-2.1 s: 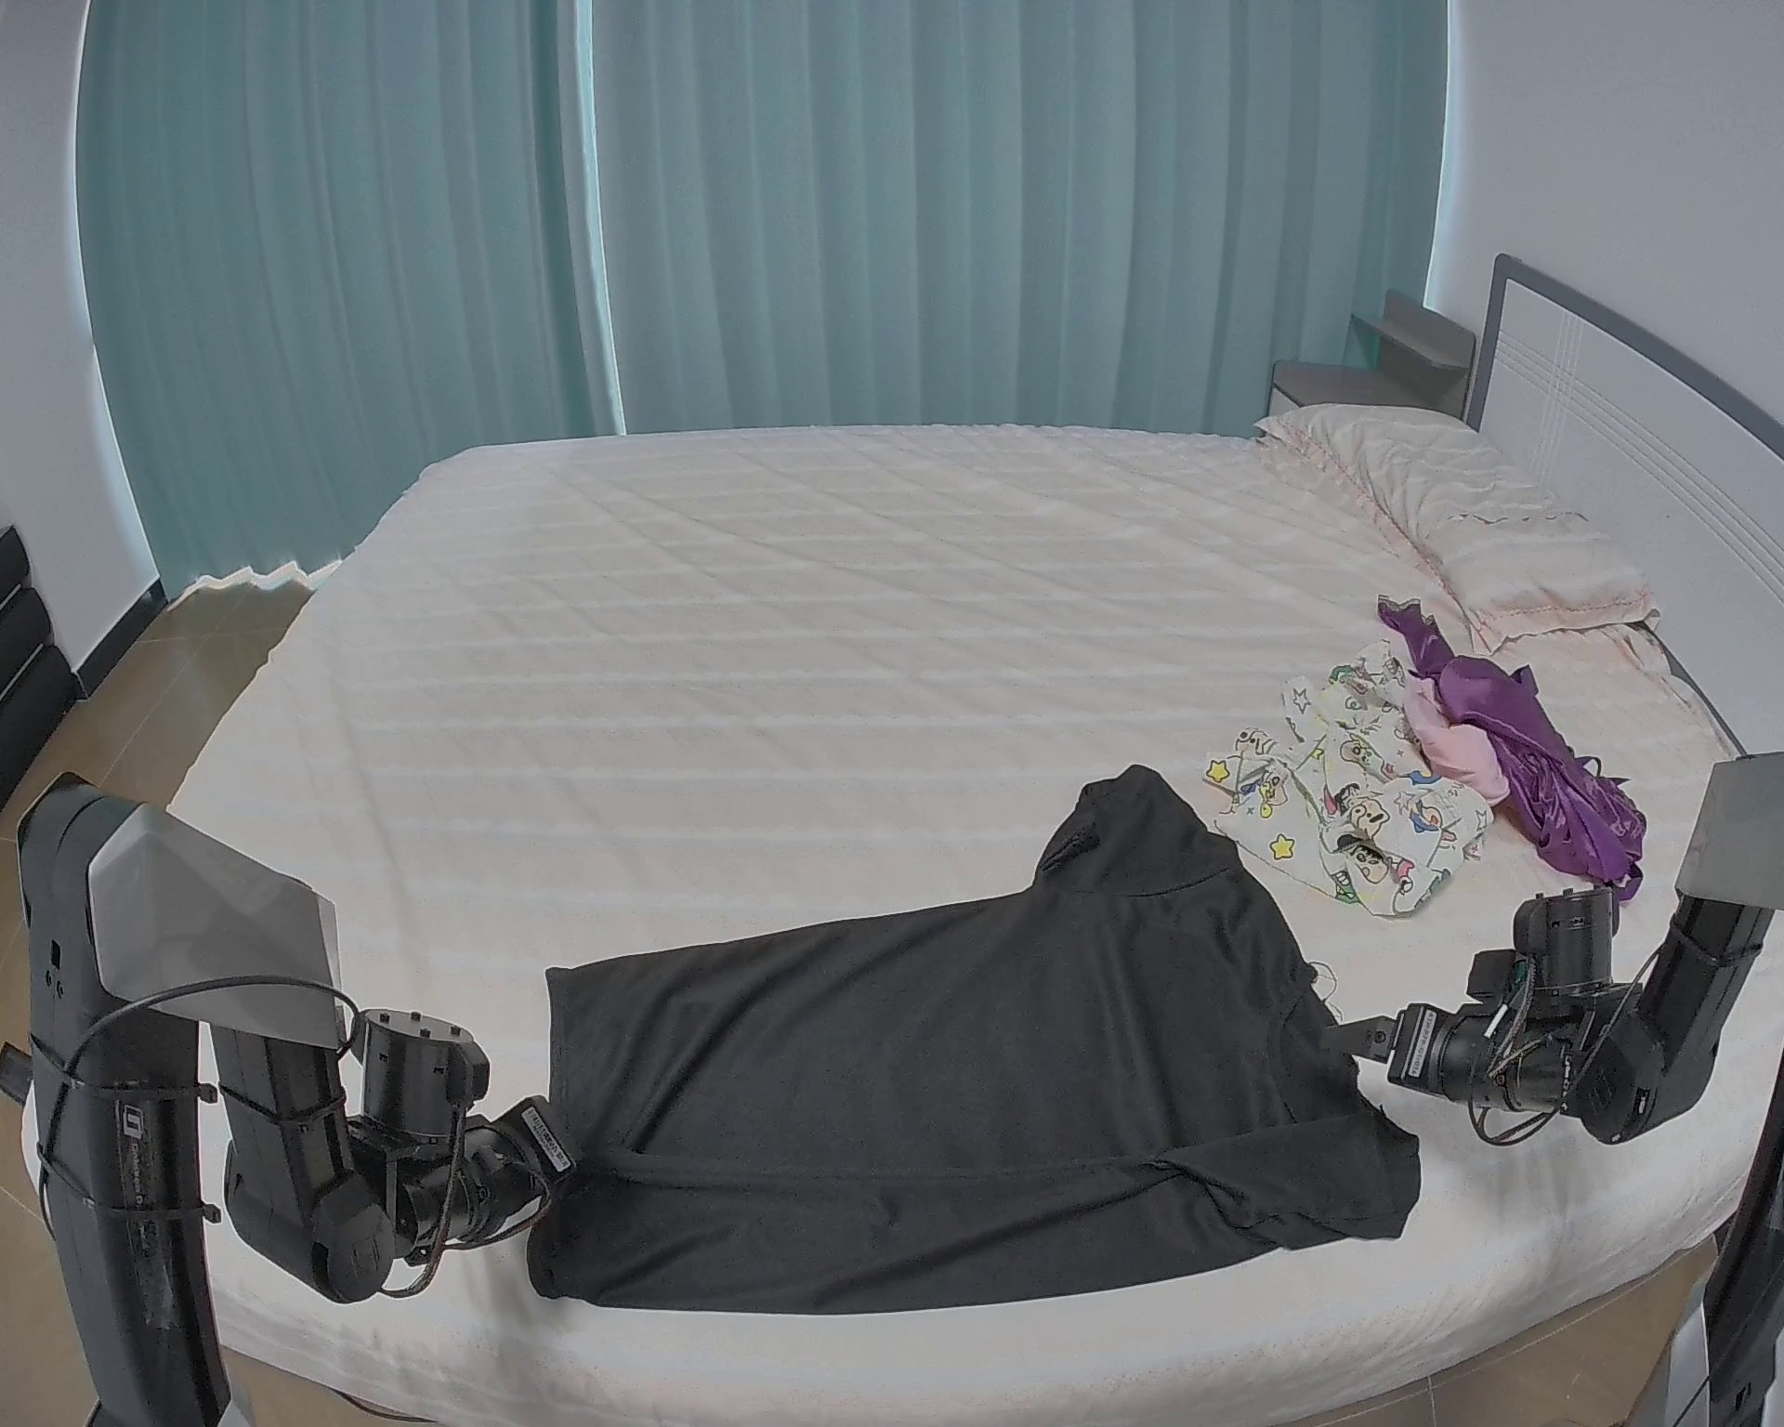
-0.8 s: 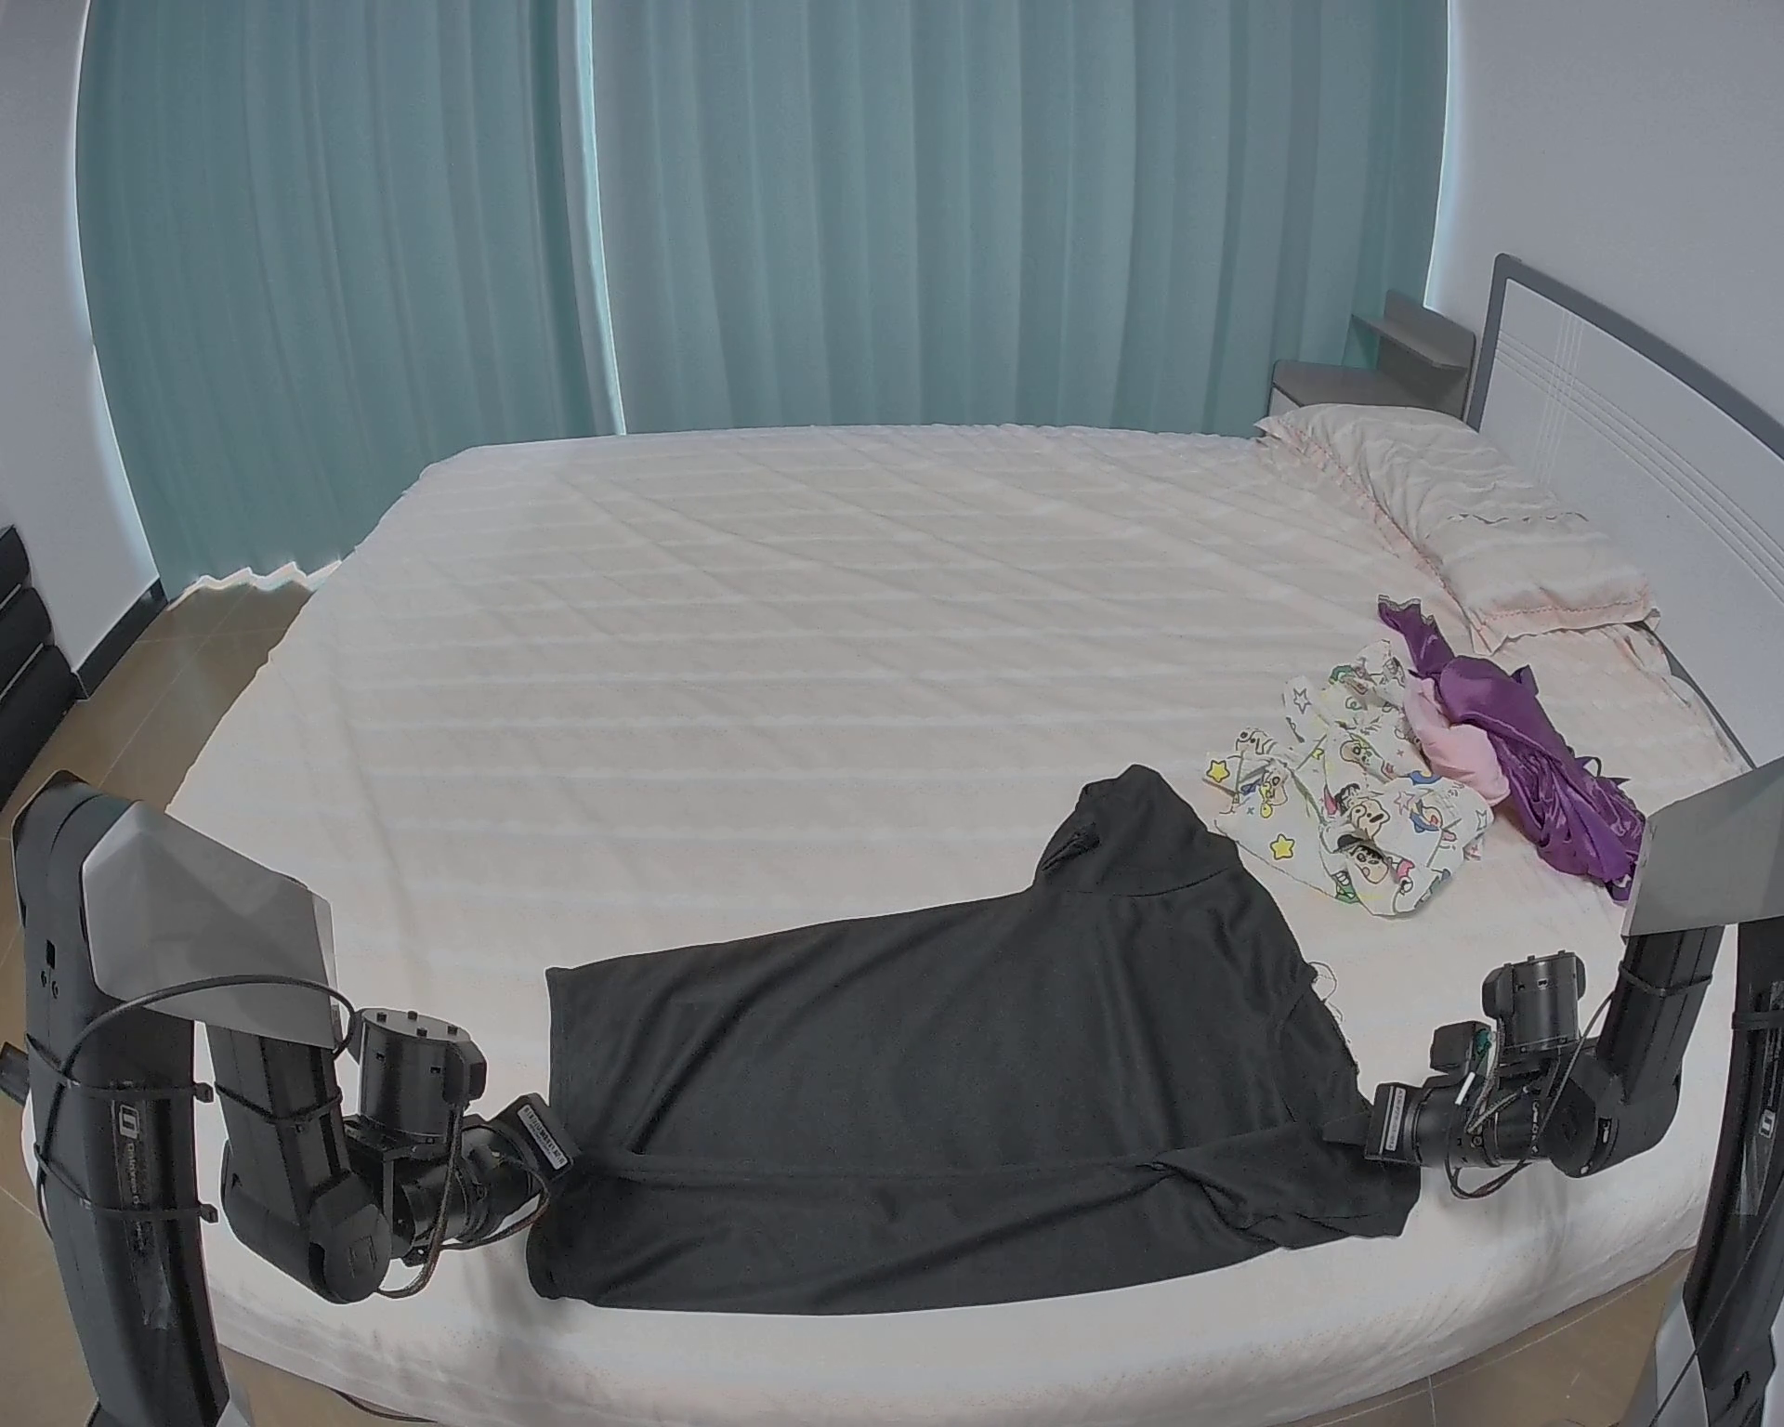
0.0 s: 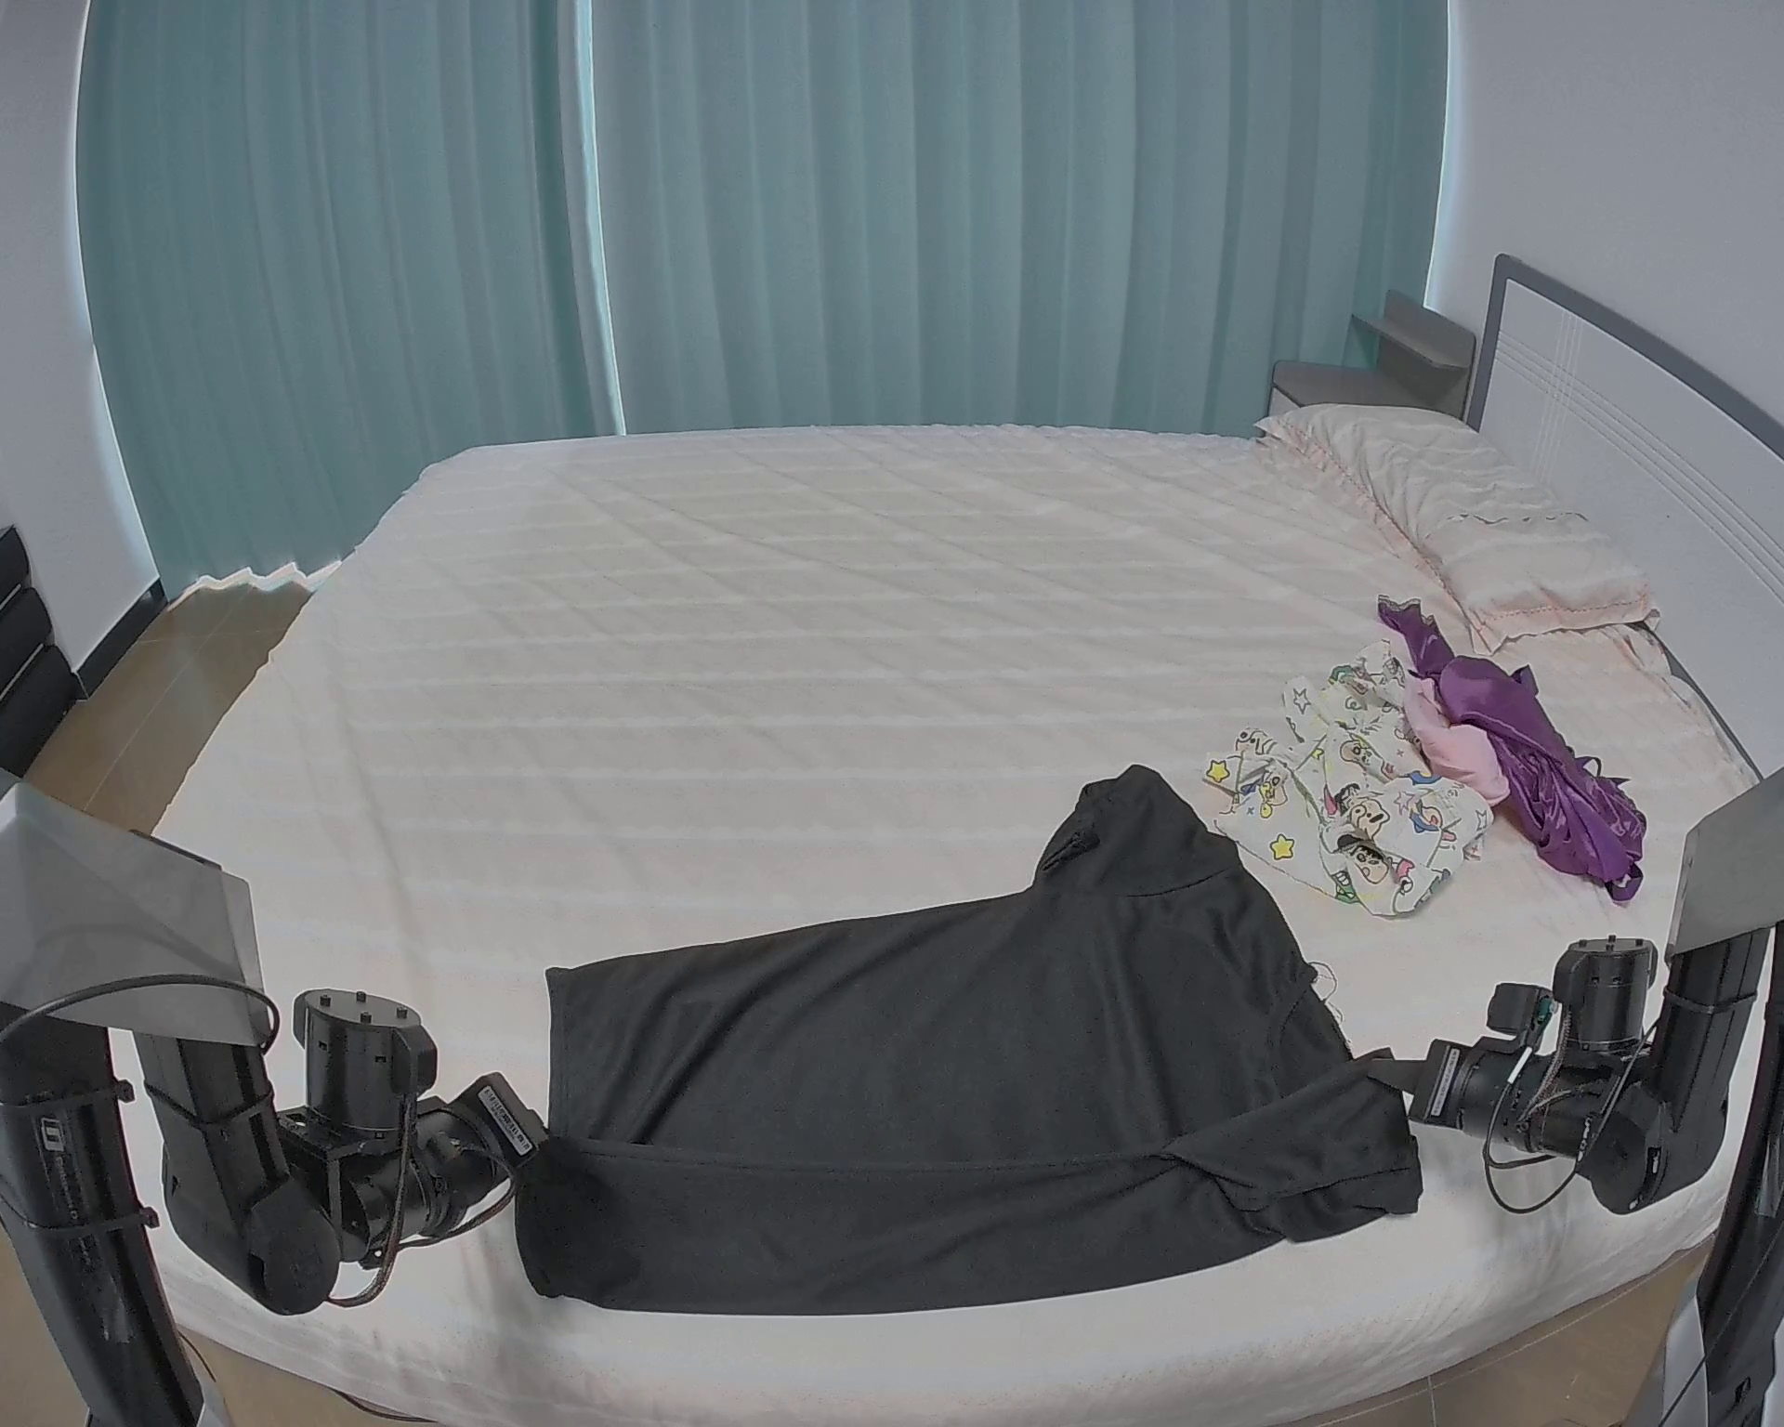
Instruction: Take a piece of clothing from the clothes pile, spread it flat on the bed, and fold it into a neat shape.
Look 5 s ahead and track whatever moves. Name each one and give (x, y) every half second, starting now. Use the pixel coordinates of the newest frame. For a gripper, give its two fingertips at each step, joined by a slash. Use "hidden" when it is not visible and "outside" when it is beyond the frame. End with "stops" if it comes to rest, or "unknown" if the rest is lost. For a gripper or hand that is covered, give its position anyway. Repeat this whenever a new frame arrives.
black T-shirt: (990, 1084) (987, 1081) (984, 1079) (982, 1076) (981, 1075) (981, 1074) (981, 1073) (981, 1073) (981, 1064) (980, 1049) (979, 1033)
robot's left gripper: (529, 1124)/(534, 1119) (491, 1159)/(497, 1155) (501, 1183)/(506, 1179) (519, 1147)/(524, 1143) (531, 1143)/(537, 1139) (529, 1141)/(534, 1138) (510, 1150)/(565, 1118) (484, 1152)/(566, 1079) (509, 1182)/(570, 1087) stops
robot's right gripper: (1376, 1064)/(1380, 1065) (1393, 1042)/(1397, 1042) (1376, 1003)/(1380, 1004) (1352, 987)/(1356, 988) (1333, 992)/(1337, 993) (1321, 1007)/(1325, 1008) (1294, 1005)/(1348, 1020) (1333, 972)/(1398, 1023) (1293, 1018)/(1353, 1099) (1268, 1005)/(1329, 1084) (1274, 979)/(1334, 1060)

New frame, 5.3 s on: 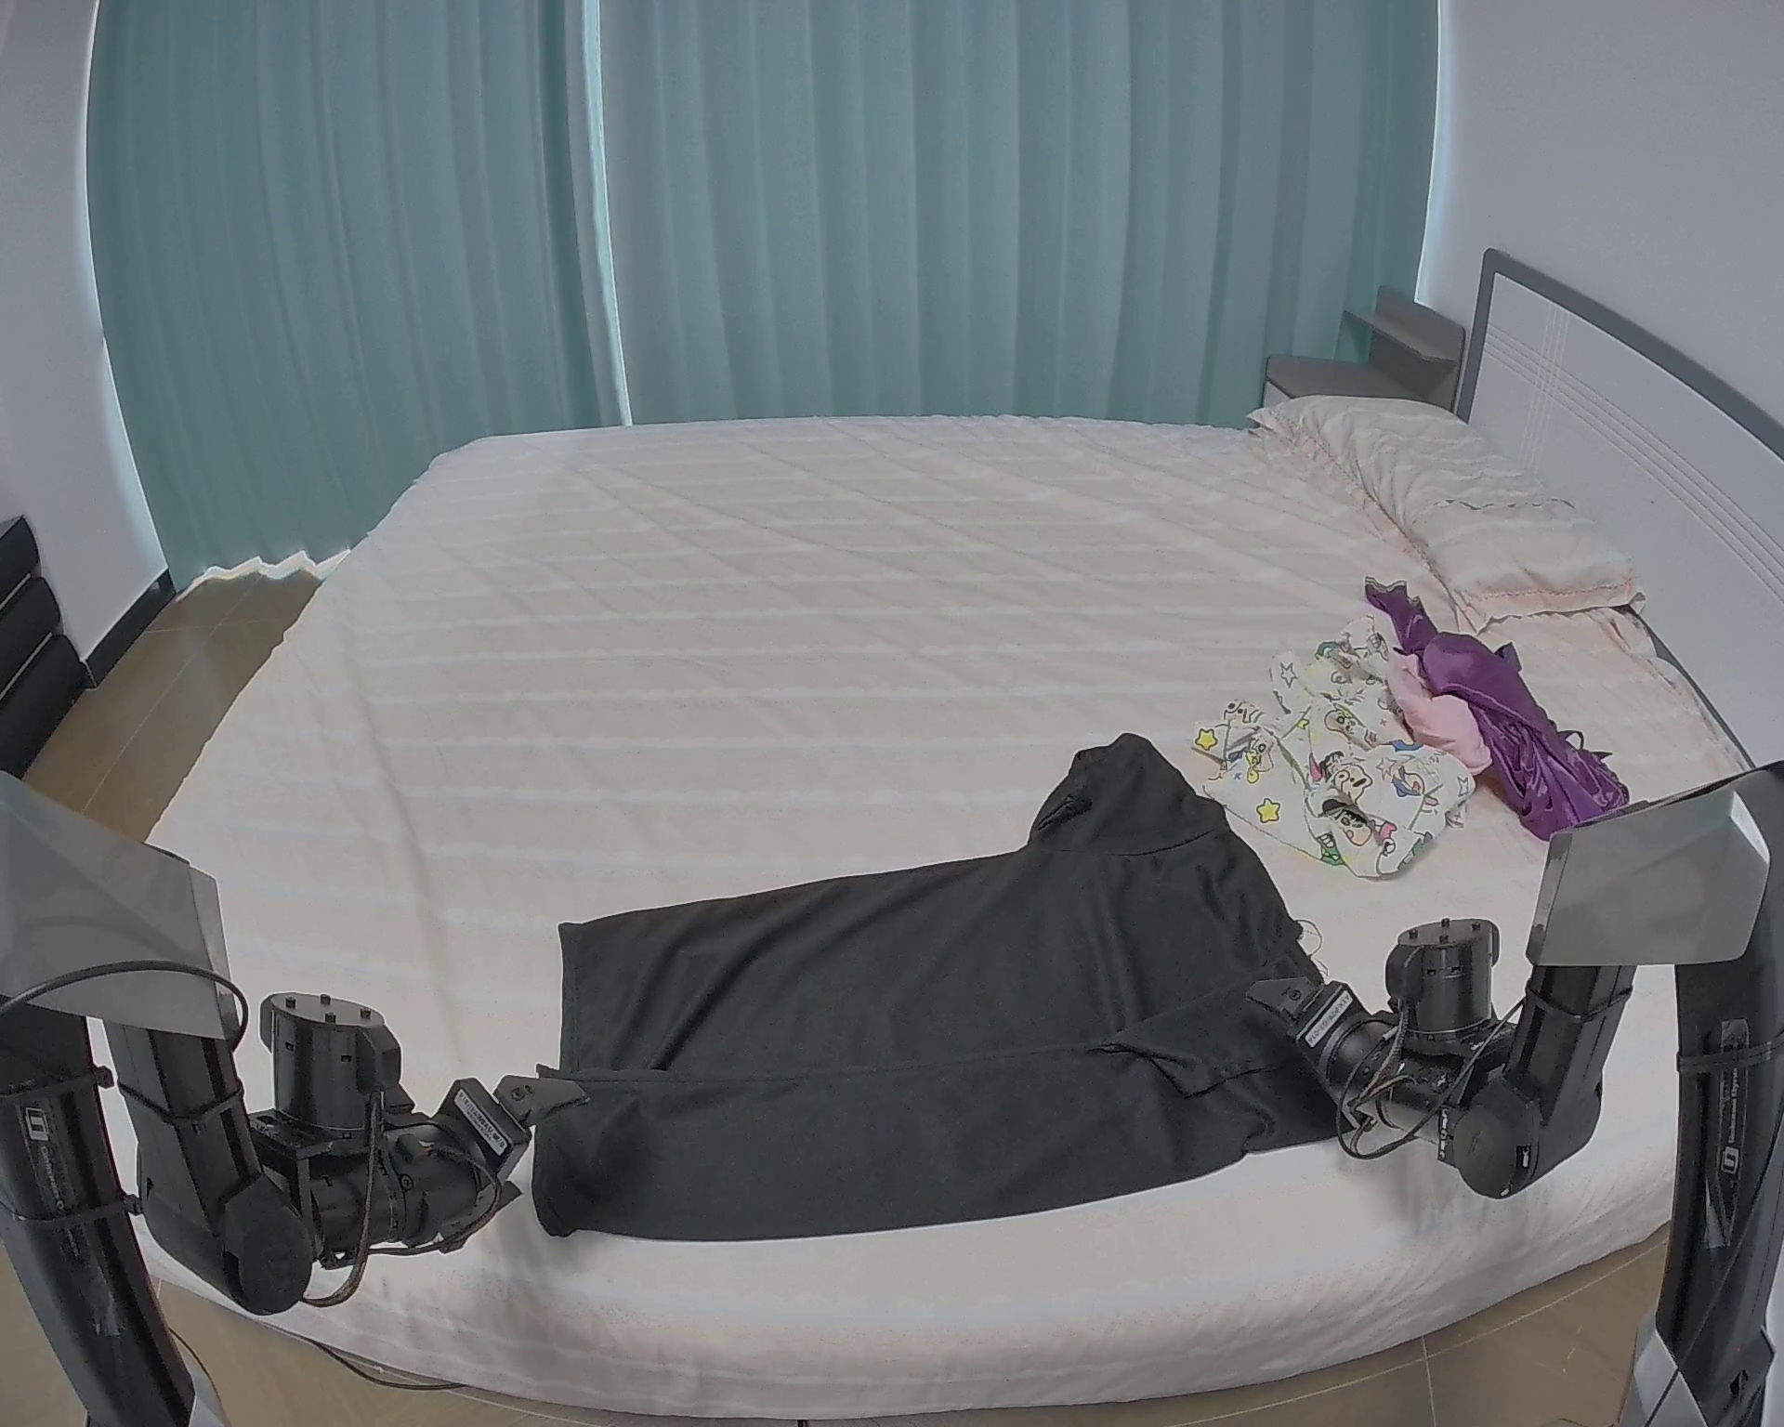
robot's right gripper: (1258, 990)/(1319, 1068) (1256, 1001)/(1299, 1054) (1294, 1030)/(1298, 1034) (1302, 1011)/(1306, 1016) (1321, 1009)/(1325, 1013) (1337, 1058)/(1346, 1065) (1309, 1051)/(1402, 1111) (1266, 995)/(1349, 1050) (1279, 1015)/(1302, 1030) (1315, 991)/(1319, 995) (1289, 947)/(1350, 1014)

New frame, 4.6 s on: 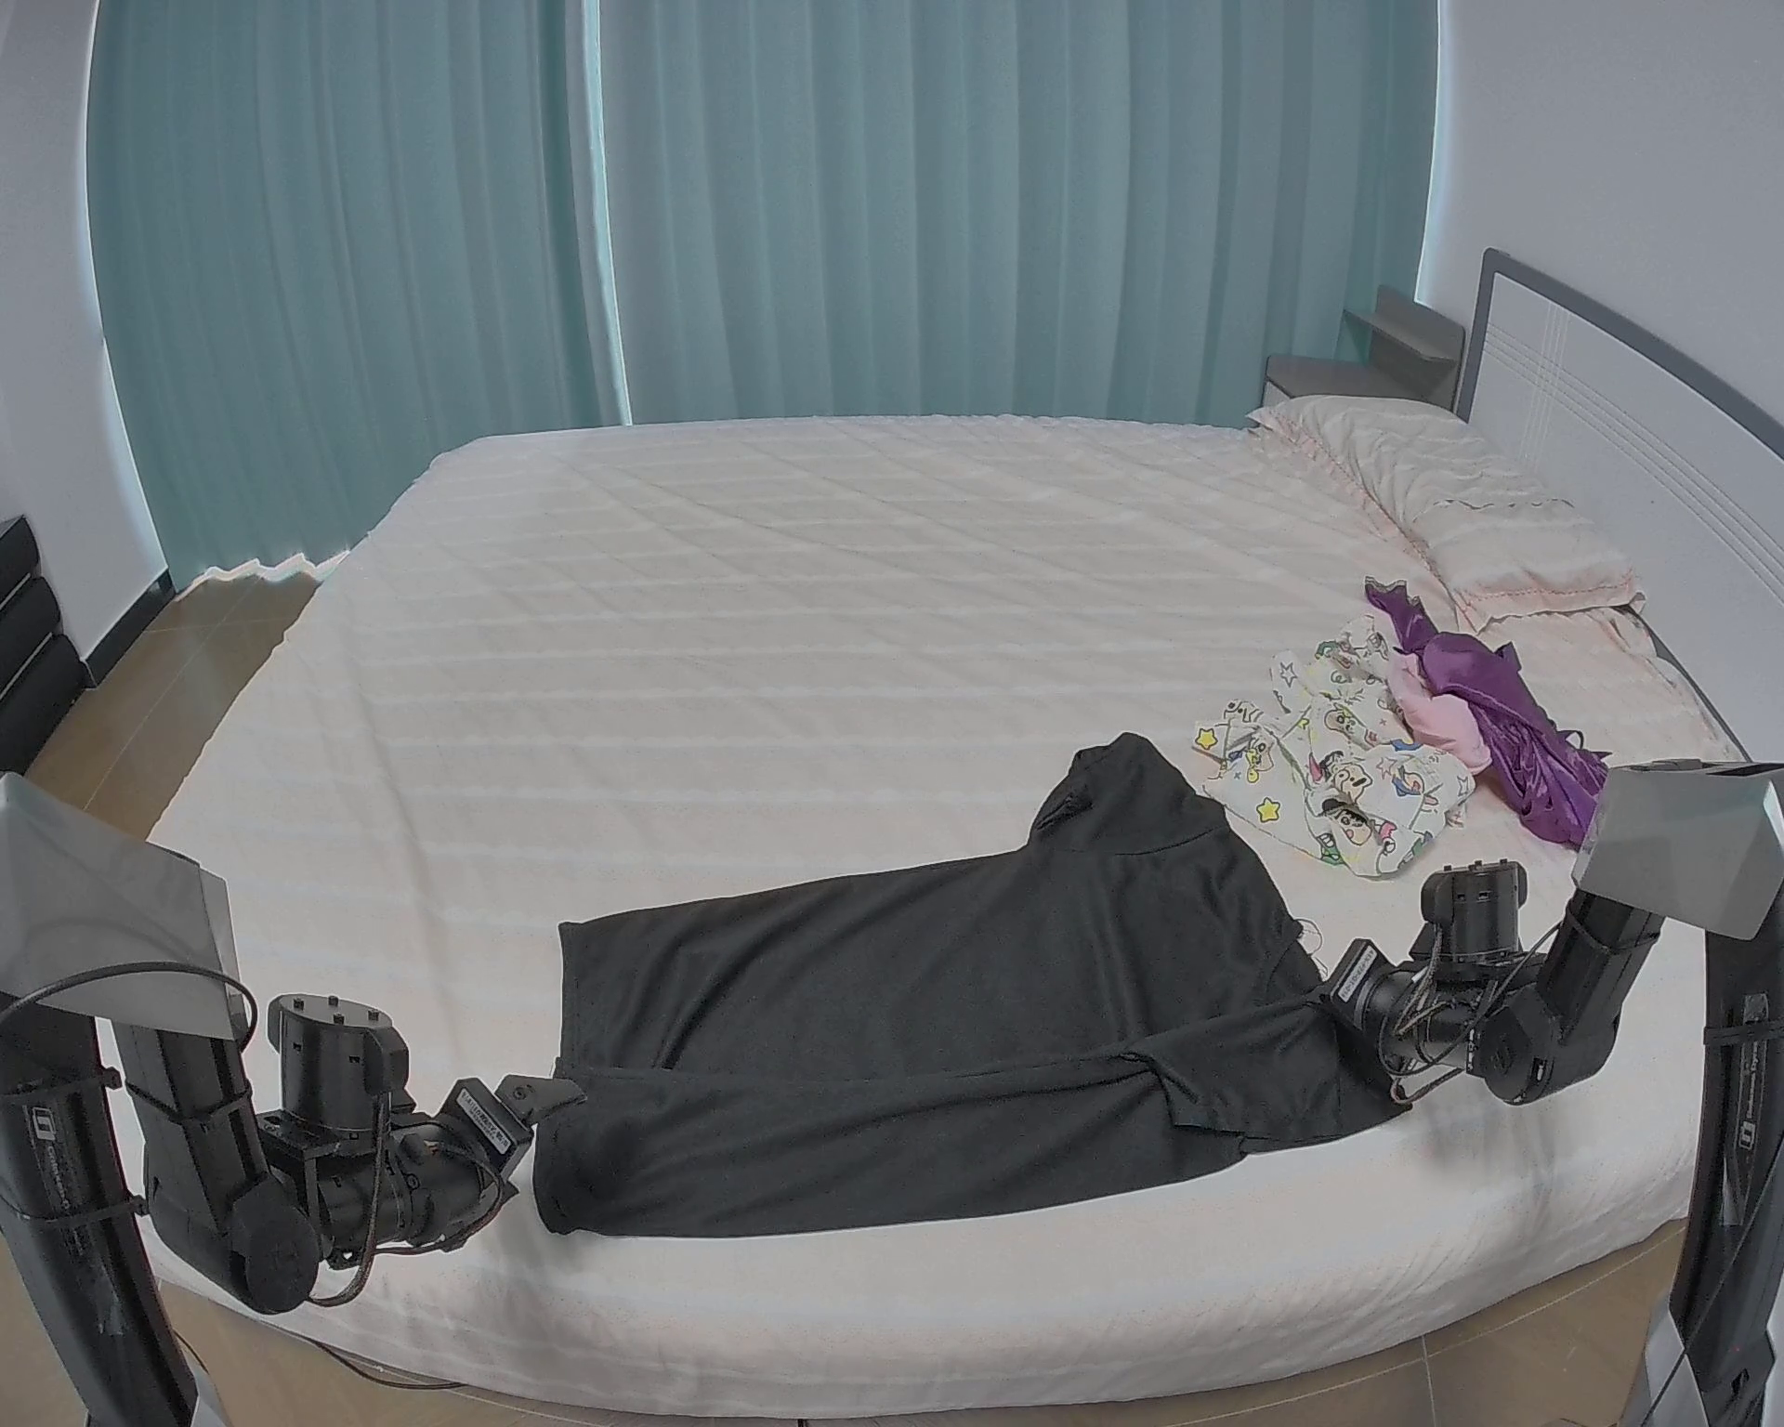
black T-shirt: (978, 1020) (978, 1020) (980, 1044) (983, 1080) (984, 1103) stops
robot's left gripper: (512, 1186)/(576, 1094) (507, 1184)/(572, 1092) (509, 1184)/(575, 1092) (504, 1193)/(577, 1109) (481, 1256)/(583, 1214) (504, 1283)/(598, 1256) (535, 1308)/(542, 1306) (486, 1294)/(588, 1267) (491, 1193)/(596, 1157) (497, 1178)/(600, 1156) (552, 1195)/(558, 1194)
robot's right gripper: (1316, 995)/(1319, 998) (1295, 937)/(1357, 1008) (1318, 938)/(1375, 1015) (1316, 937)/(1374, 1014) (1314, 940)/(1372, 1016) (1313, 940)/(1372, 1016) (1315, 940)/(1373, 1016) (1315, 939)/(1374, 1015) (1310, 941)/(1370, 1016) (1304, 946)/(1365, 1021) (1290, 977)/(1364, 1029)

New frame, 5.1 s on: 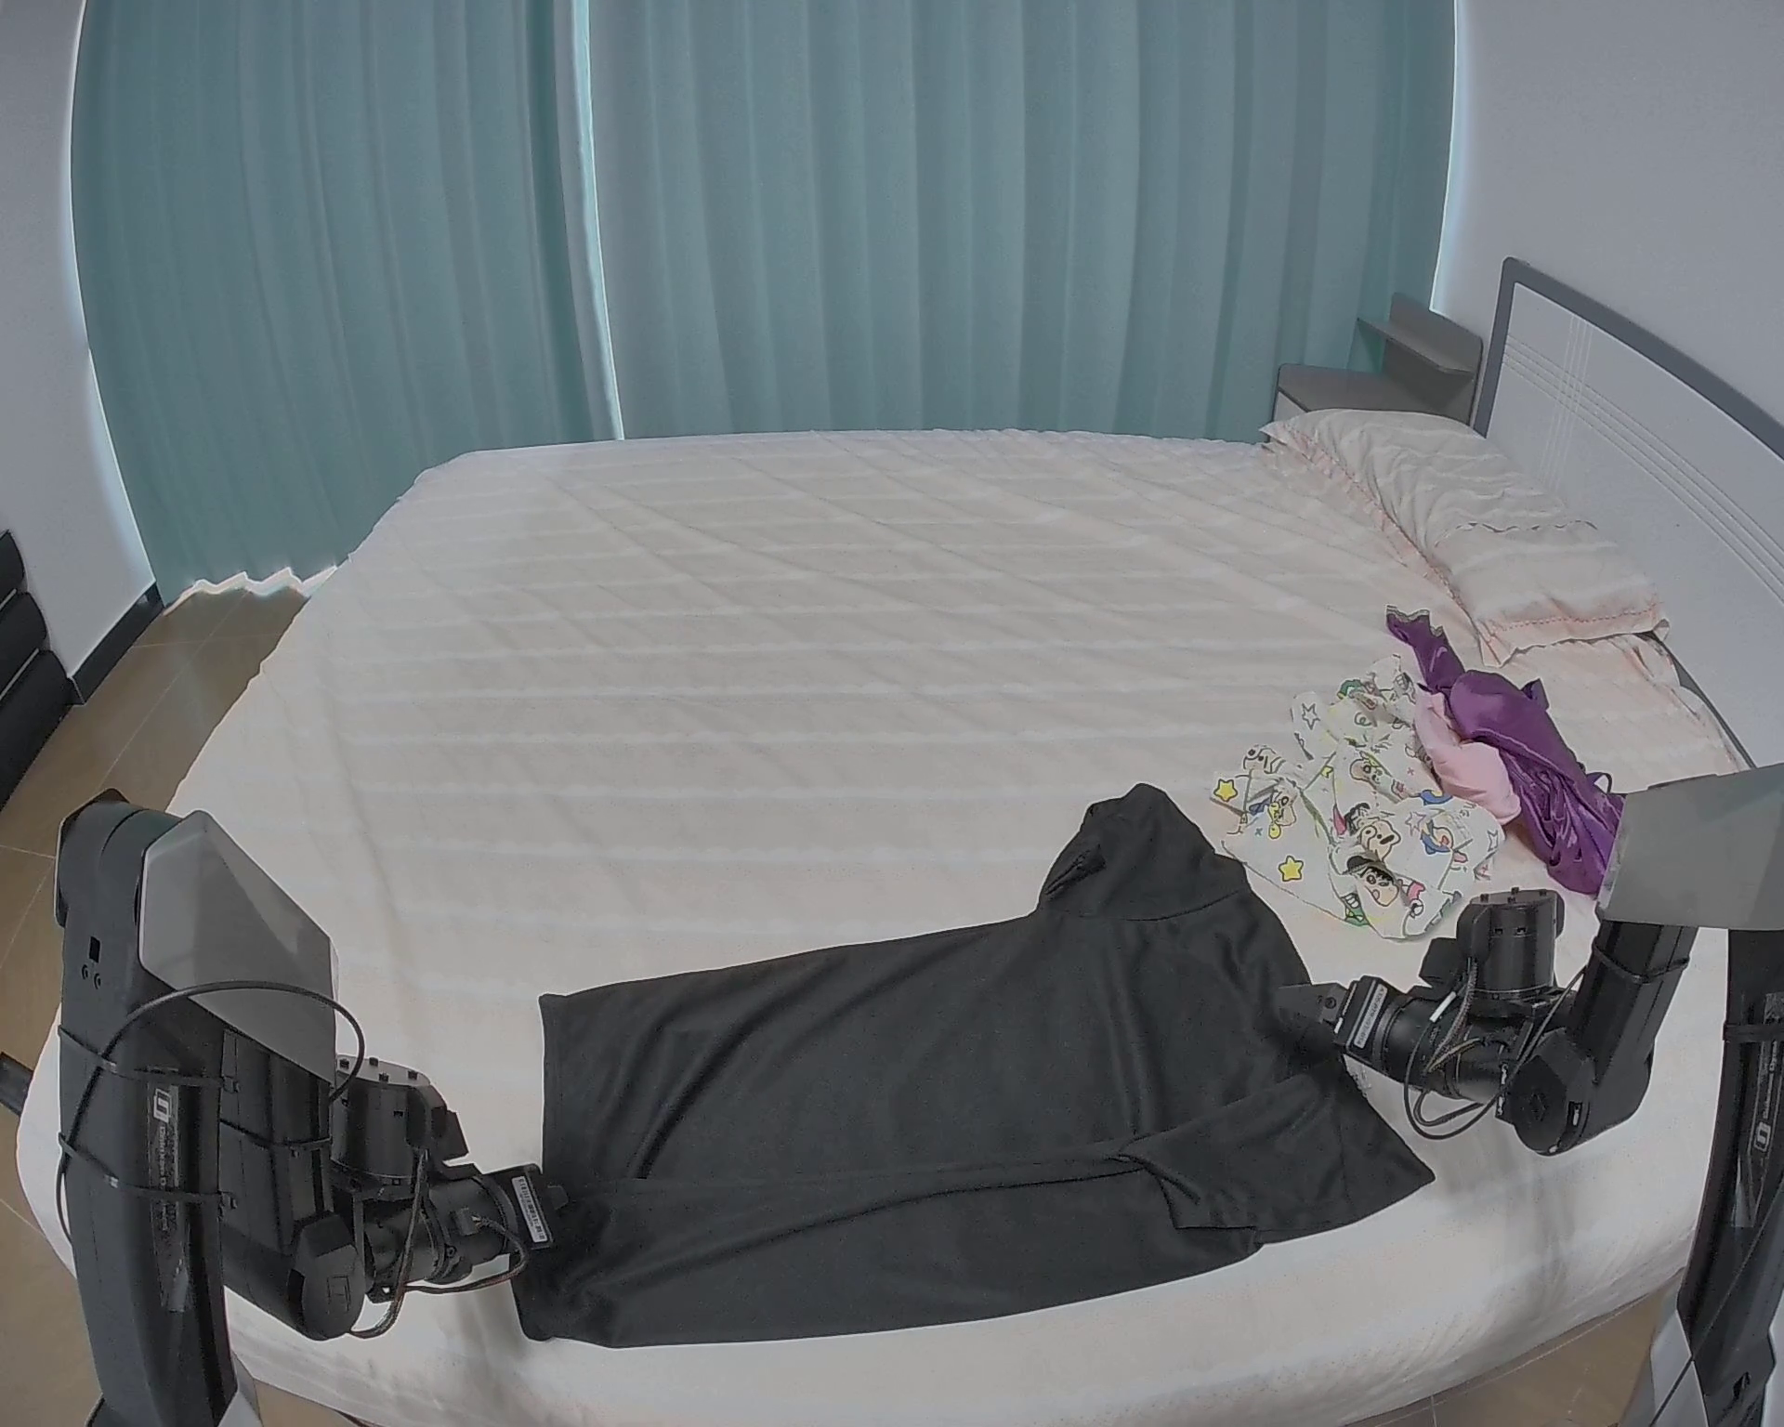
black T-shirt: (978, 1106) (978, 1106) (978, 1105) (978, 1103) (978, 1101) (977, 1100) (956, 1100) (905, 1106) (875, 1119) (875, 1138) (875, 1143)
robot's left gripper: (553, 1197)/(559, 1196) (557, 1192)/(564, 1190) (559, 1190)/(565, 1188) (560, 1185)/(566, 1183) (554, 1187)/(572, 1180) (515, 1202)/(603, 1151) (505, 1188)/(589, 1128) (463, 1107)/(537, 1035) (434, 1041)/(504, 964) (422, 1032)/(500, 965) (403, 1033)/(483, 977)
robot's right gripper: (1283, 993)/(1359, 1036) (1265, 1028)/(1342, 1055) (1314, 1046)/(1321, 1047) (1331, 1013)/(1335, 1015) (1339, 1022)/(1345, 1025) (1326, 979)/(1389, 1029) (1328, 962)/(1388, 1017) (1322, 964)/(1383, 1018) (1307, 974)/(1369, 1025) stops

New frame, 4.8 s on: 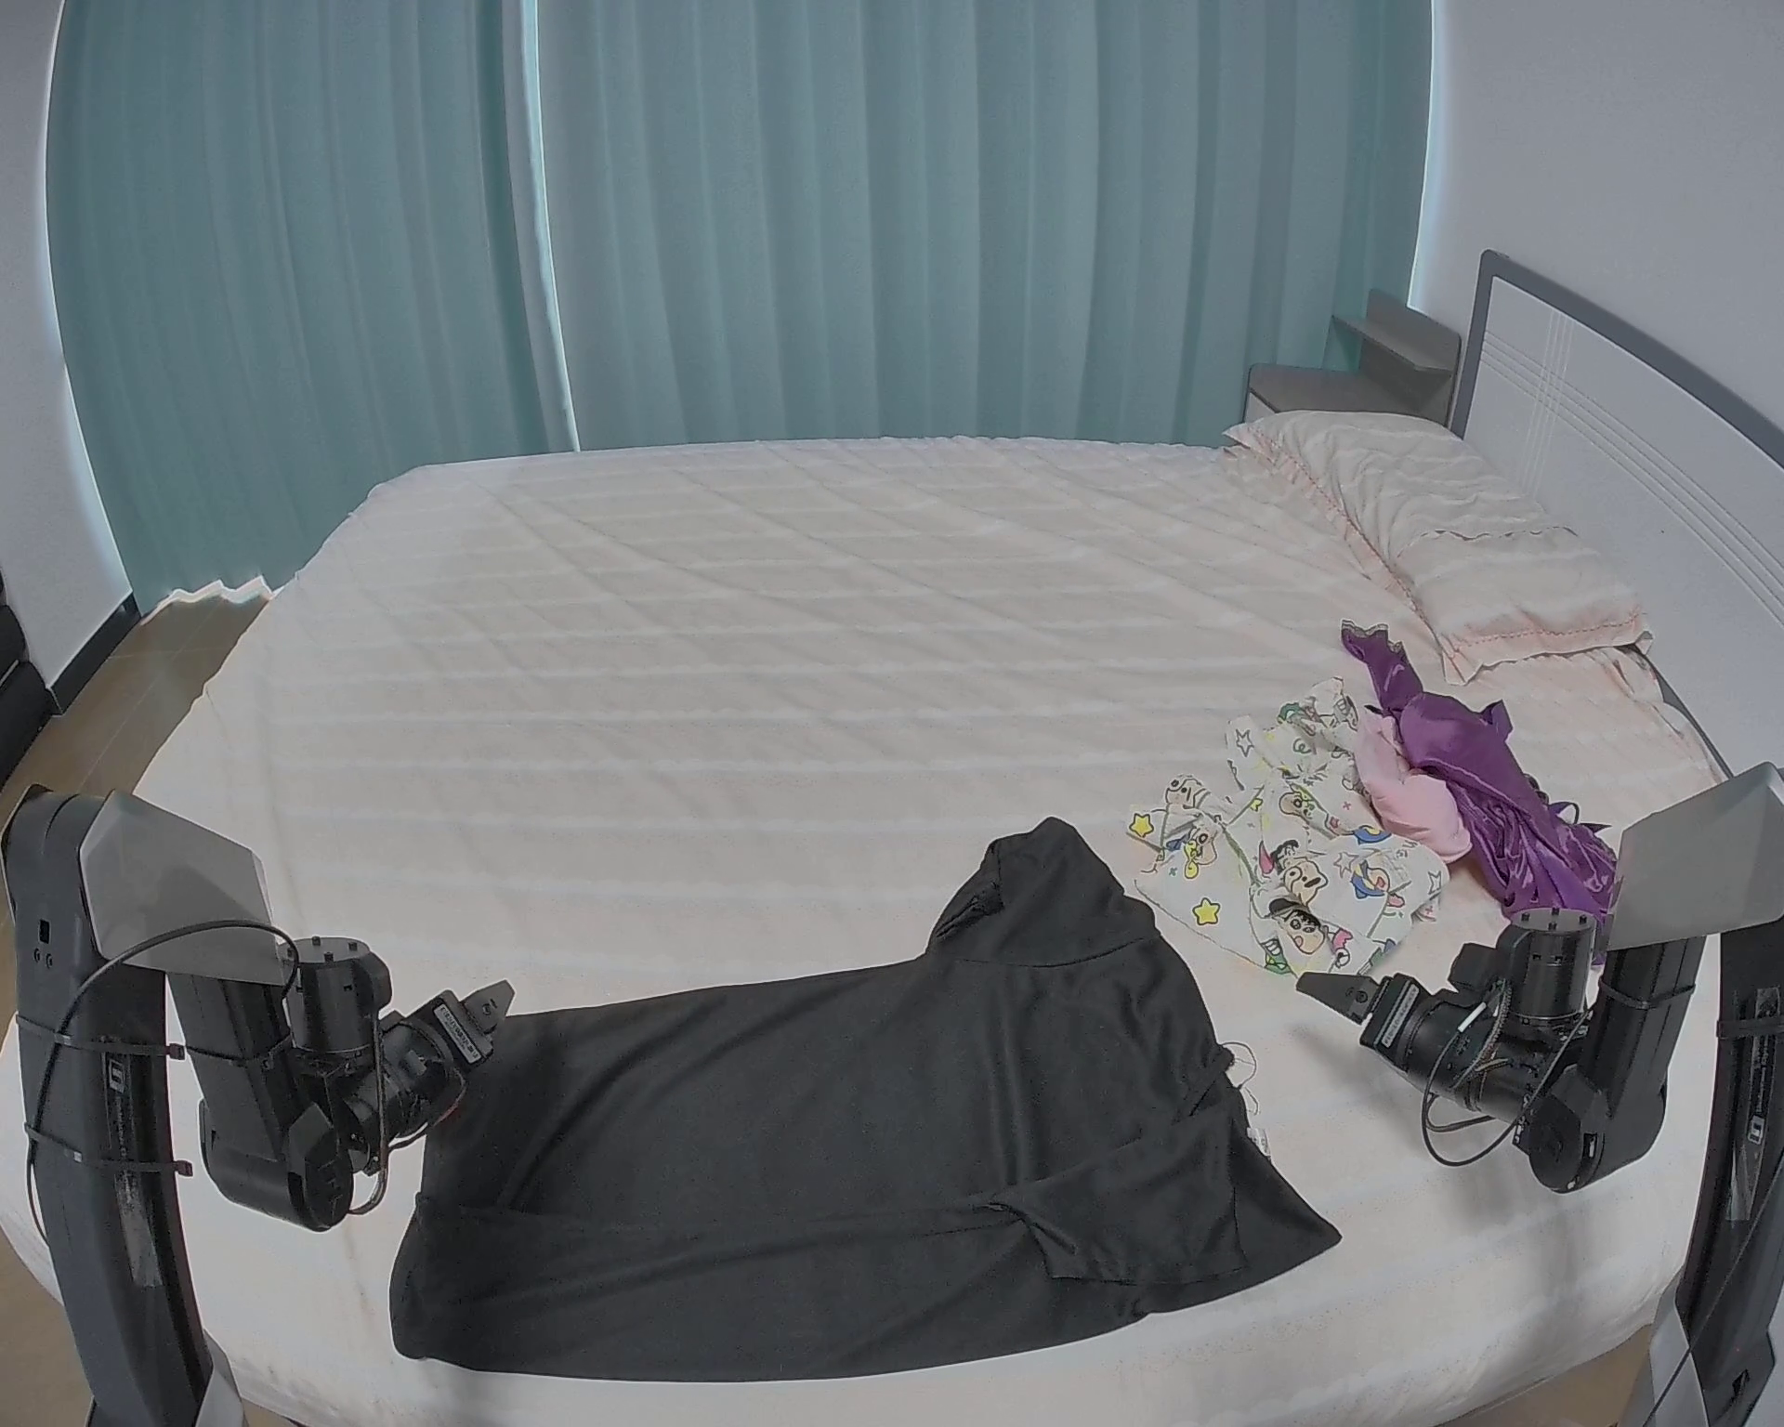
robot's left gripper: (420, 1045)/(502, 990) (419, 1042)/(498, 989) (422, 1050)/(507, 1006) (461, 1029)/(474, 1022) (450, 1003)/(454, 1000) (442, 990)/(445, 986) (439, 993)/(443, 989) (425, 971)/(428, 967) (403, 972)/(406, 967) (387, 966)/(391, 961) (379, 953)/(383, 949)
robot's right gripper: (1305, 979)/(1368, 1030) (1301, 984)/(1365, 1035) (1287, 994)/(1351, 1042) (1273, 983)/(1340, 1030) (1164, 904)/(1243, 942) (1078, 844)/(1166, 872) (1060, 873)/(1145, 898) (1123, 875)/(1127, 877) (1143, 845)/(1147, 847) (1149, 850)/(1154, 851) (1174, 858)/(1179, 860)

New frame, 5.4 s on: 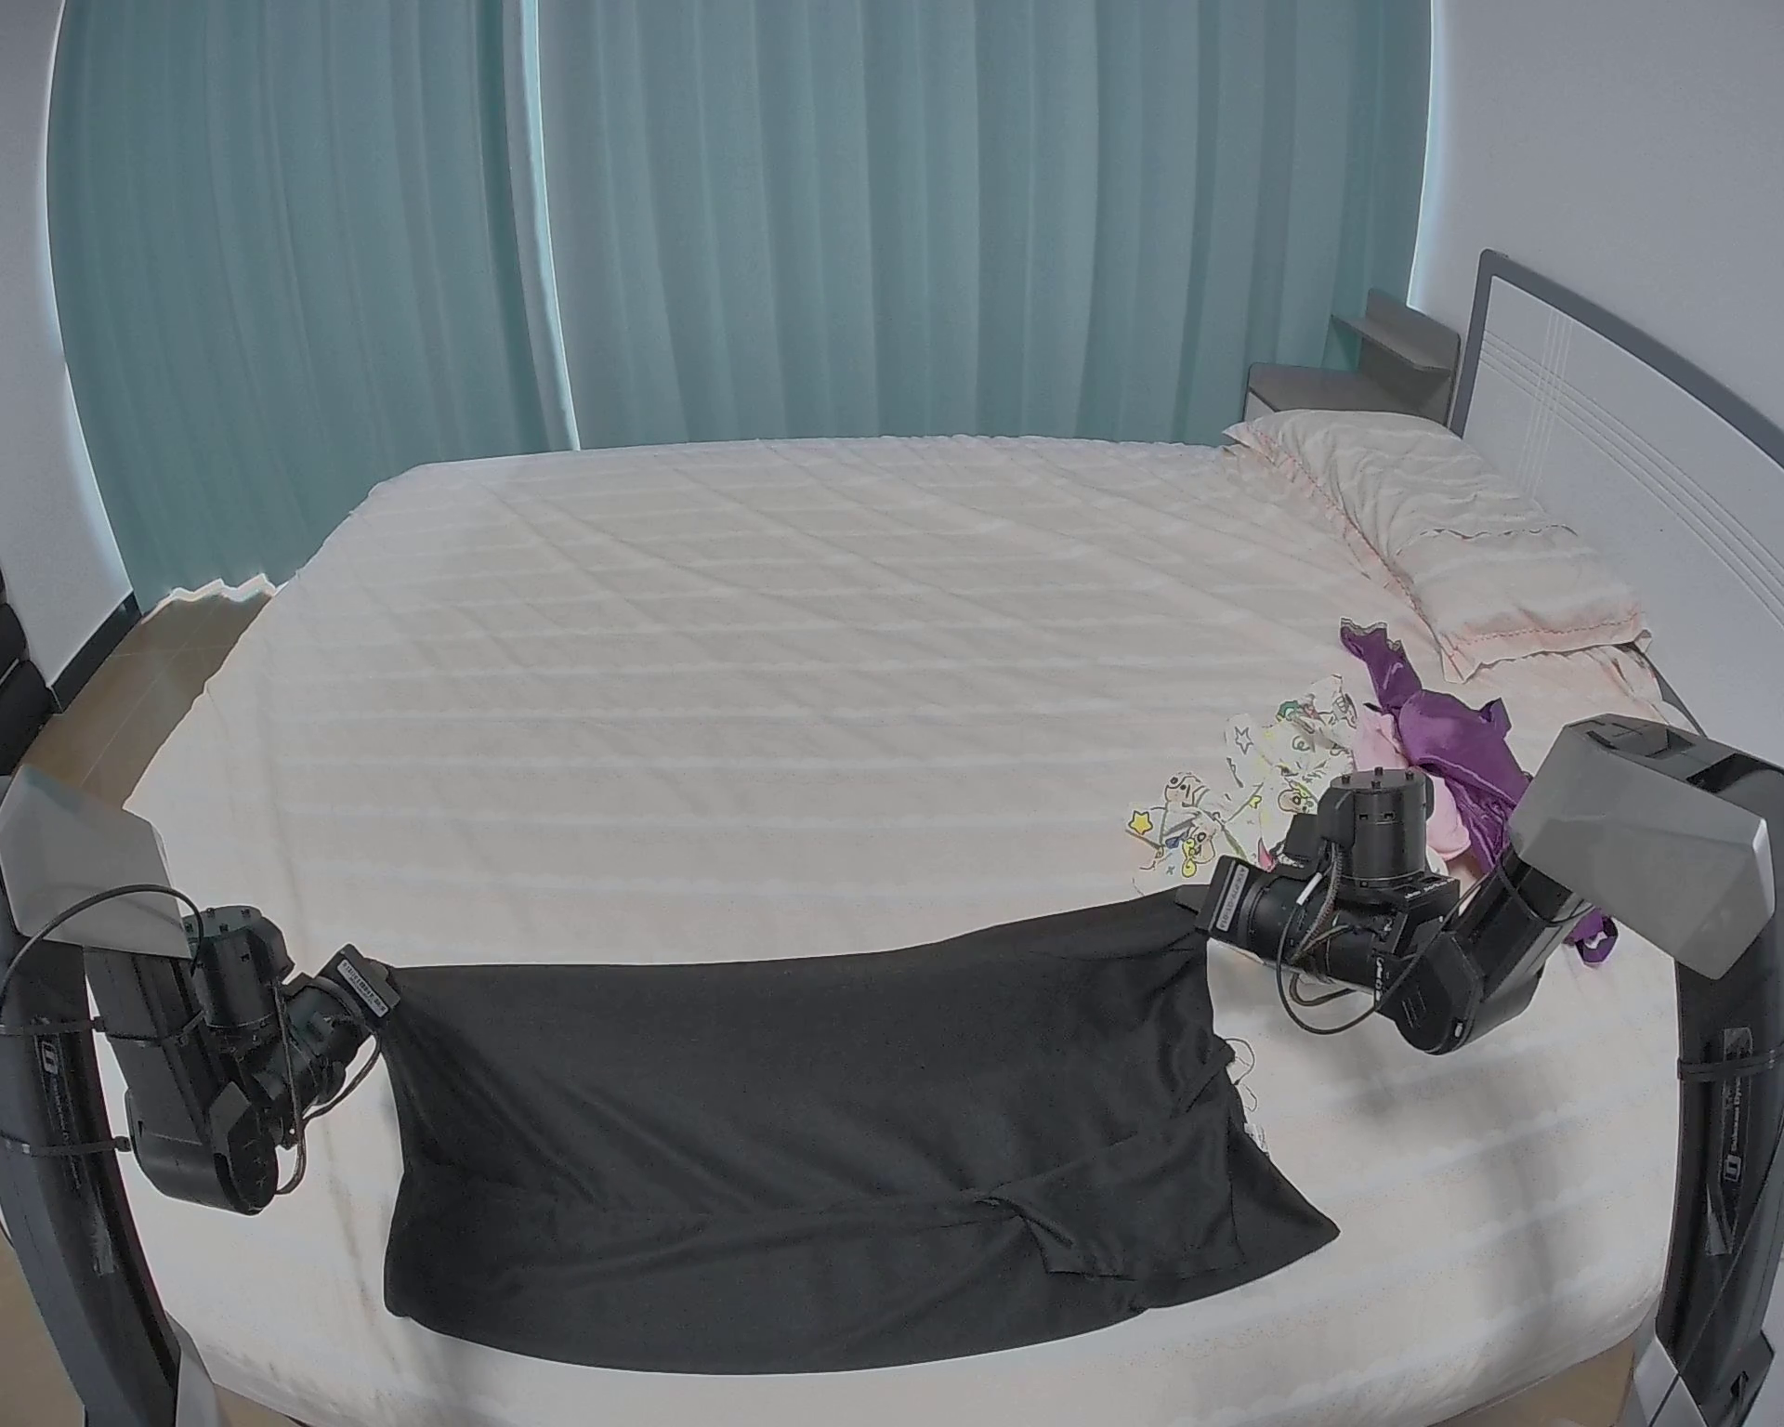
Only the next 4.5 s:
black T-shirt: (842, 1137) (870, 1187) (869, 1188) (868, 1189) (867, 1190) (865, 1152) (864, 1129) stops
robot's left gripper: (374, 975)/(378, 971) (390, 1073)/(394, 1070) (406, 1192)/(424, 1185) (347, 1188)/(425, 1134) (349, 1137)/(396, 1048) (368, 1097)/(417, 1010) (446, 1103)/(503, 1015) (465, 1186)/(543, 1113) (446, 1153)/(523, 1076) (384, 1028)/(457, 948)
robot's right gripper: (1188, 890)/(1193, 892) (1211, 997)/(1216, 999) (1203, 1068)/(1236, 1077) (1190, 1033)/(1277, 1071) (1206, 1013)/(1278, 1084) (1209, 1023)/(1280, 1093) (1204, 1031)/(1276, 1099) (1205, 1054)/(1279, 1119) stops

